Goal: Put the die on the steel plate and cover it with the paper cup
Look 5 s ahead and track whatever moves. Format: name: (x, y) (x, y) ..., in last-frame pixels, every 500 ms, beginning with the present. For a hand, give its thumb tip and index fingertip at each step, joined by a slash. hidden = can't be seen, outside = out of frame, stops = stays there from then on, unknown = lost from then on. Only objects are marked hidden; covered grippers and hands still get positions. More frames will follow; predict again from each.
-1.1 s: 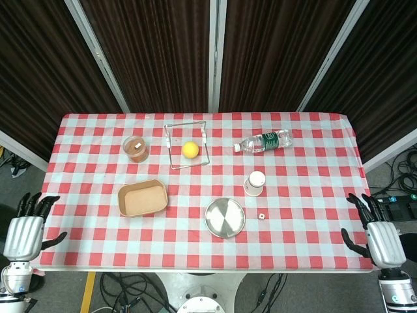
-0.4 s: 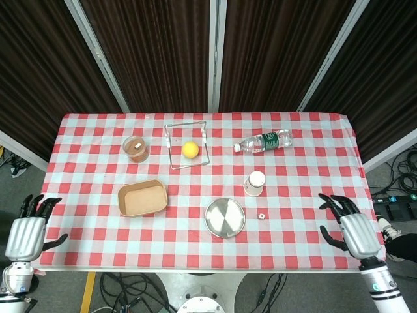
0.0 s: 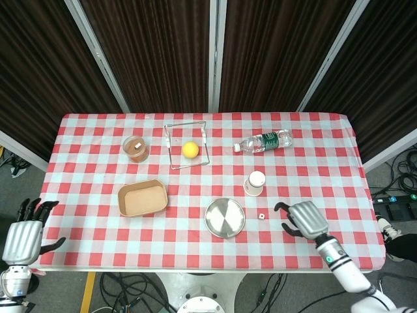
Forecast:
small white die: (261, 216) (261, 216) (261, 216) (251, 215) (233, 216) (222, 217) (222, 217) (222, 217) (222, 217) hidden hidden
white paper cup: (255, 183) (255, 183) (255, 183) (255, 183) (255, 183) (255, 183) (255, 183) (255, 183) (252, 181) (233, 211) (227, 213)
right robot hand: (283, 224)/(275, 210) (270, 222)/(264, 212) (264, 220)/(259, 213) (253, 220)/(248, 213) (240, 219)/(231, 202) (236, 218)/(221, 181) (264, 196)/(264, 157) (260, 191)/(261, 161) (255, 186)/(253, 168) (239, 216)/(230, 198) (232, 219)/(222, 201)

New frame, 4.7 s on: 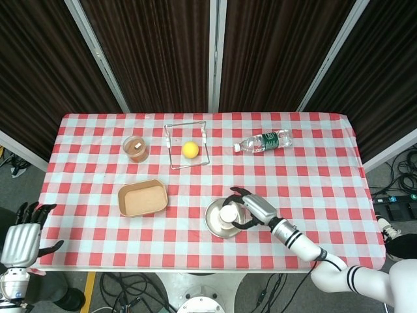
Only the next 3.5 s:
white paper cup: (228, 217) (226, 210) (227, 209) (224, 215) (223, 219) (222, 219) (224, 211) (228, 196)
right robot hand: (233, 223)/(223, 205) (231, 216)/(222, 198) (231, 216)/(222, 198) (230, 222)/(219, 205) (228, 226)/(217, 209) (228, 226)/(217, 210) (230, 219)/(220, 202) (235, 203)/(226, 185)

